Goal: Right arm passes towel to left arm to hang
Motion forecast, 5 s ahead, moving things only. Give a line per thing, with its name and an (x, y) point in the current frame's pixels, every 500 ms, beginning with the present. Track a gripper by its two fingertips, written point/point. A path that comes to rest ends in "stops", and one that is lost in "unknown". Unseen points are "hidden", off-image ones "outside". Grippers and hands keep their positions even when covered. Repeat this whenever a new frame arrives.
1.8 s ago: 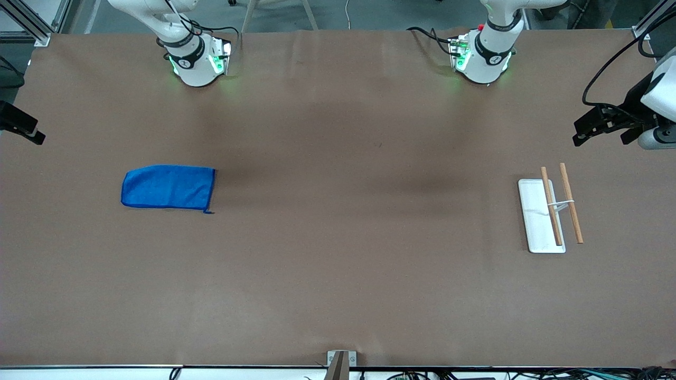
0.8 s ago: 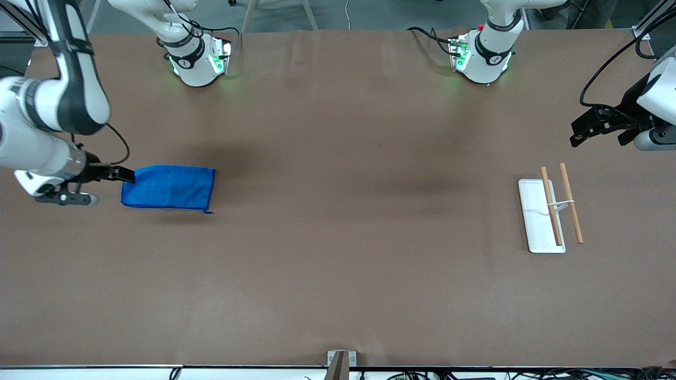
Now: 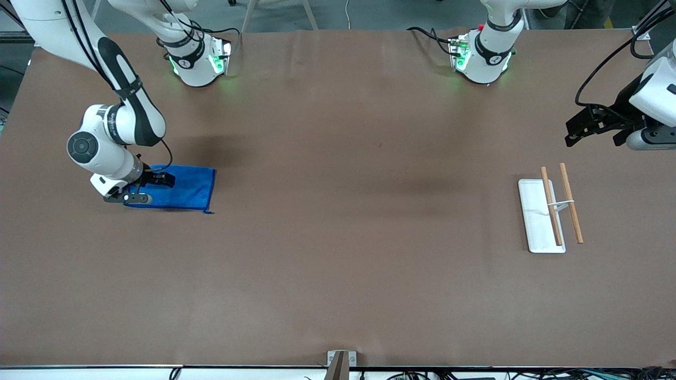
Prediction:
blue towel: (169, 187) (169, 187) (169, 188) (175, 189) (199, 188) (264, 178) (331, 156) (380, 137) (400, 121) (409, 111) (418, 101)
robot's left gripper: (569, 143)/(613, 142) (568, 144)/(612, 143) (568, 144)/(611, 143) (567, 145)/(610, 144) (565, 145)/(609, 145) (545, 143)/(586, 145) (512, 137)/(546, 143) (466, 129)/(489, 139) (438, 123)/(448, 136) (440, 117)/(435, 133) (444, 117)/(431, 136)
robot's right gripper: (142, 183)/(168, 183) (150, 183)/(171, 184) (158, 184)/(162, 184) (153, 182)/(155, 182) (183, 182)/(185, 183) (250, 174)/(251, 174) (335, 151)/(336, 151) (381, 126)/(383, 126) (401, 115)/(402, 115) (415, 99)/(416, 98) (419, 95)/(420, 95)

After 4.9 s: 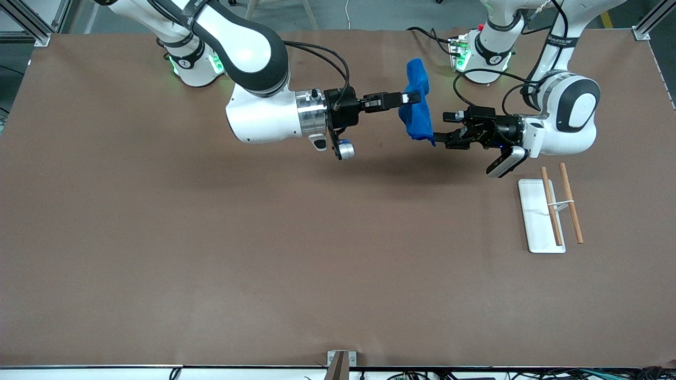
blue towel: (417, 101) (421, 98) (424, 96) (423, 96) (424, 99) (443, 126) (462, 153) (483, 176) (514, 184) (545, 191) (563, 197)
robot's left gripper: (444, 117)/(431, 135) (441, 116)/(428, 135) (437, 117)/(424, 135) (431, 125)/(427, 131) (432, 129)/(431, 130) (433, 131)/(433, 132) (467, 139)/(467, 140) (516, 163)/(516, 164) (580, 182)/(581, 183) (610, 186)/(611, 186) (615, 205)/(620, 205)
robot's right gripper: (418, 95)/(420, 95) (423, 92)/(424, 92) (427, 89)/(428, 89) (427, 88)/(428, 88) (428, 88)/(429, 88) (404, 113)/(415, 112) (326, 169)/(347, 171) (201, 200)/(229, 207) (74, 198)/(112, 206) outside/(36, 139) outside/(42, 141)

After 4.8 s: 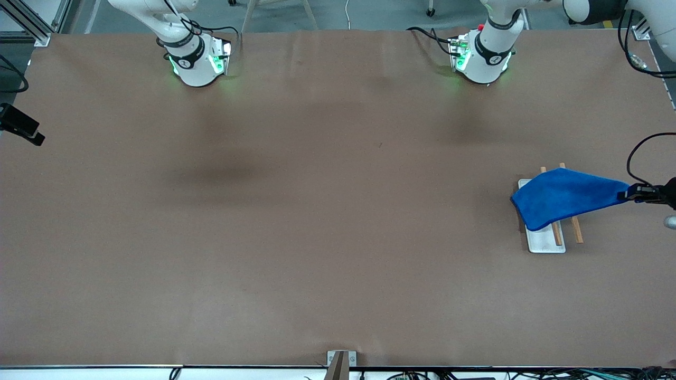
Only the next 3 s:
blue towel: (565, 196) (559, 197) (553, 198) (548, 198) stops
robot's left gripper: (617, 197)/(619, 197) (622, 217)/(640, 219) (650, 216)/outside (628, 178)/(673, 183) (617, 149)/(662, 154) (607, 141)/(652, 145) (595, 141)/(643, 143)

